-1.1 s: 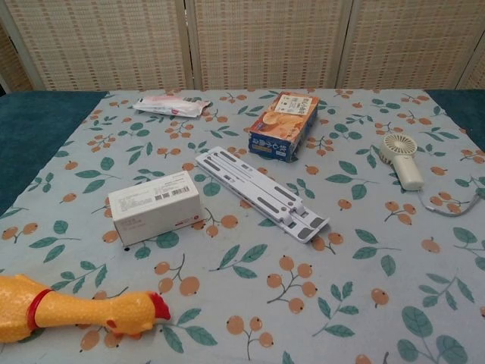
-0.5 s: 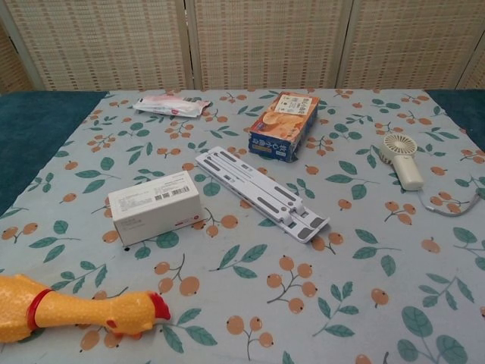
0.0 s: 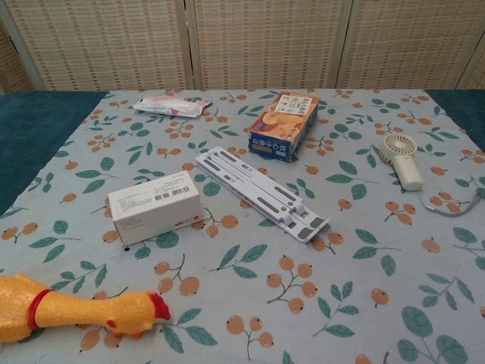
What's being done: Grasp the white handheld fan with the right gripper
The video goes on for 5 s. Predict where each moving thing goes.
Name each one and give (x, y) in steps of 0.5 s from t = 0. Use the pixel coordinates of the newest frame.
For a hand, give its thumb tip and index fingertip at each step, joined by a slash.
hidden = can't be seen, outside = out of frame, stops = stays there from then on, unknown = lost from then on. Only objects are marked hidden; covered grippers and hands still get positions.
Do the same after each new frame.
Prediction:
white handheld fan: (402, 159) (402, 159) (402, 159) (402, 159) (402, 159) (402, 159) (403, 159) (408, 156) stops
right robot hand: outside (481, 139)/(453, 126) (463, 147)/(426, 135) (450, 164)/(418, 153) (438, 166)/(409, 155) (435, 167)/(405, 155) (436, 168)/(407, 155) (443, 168)/(415, 153) (448, 169)/(420, 153) (452, 163)/(420, 147) (482, 140)/(443, 118)

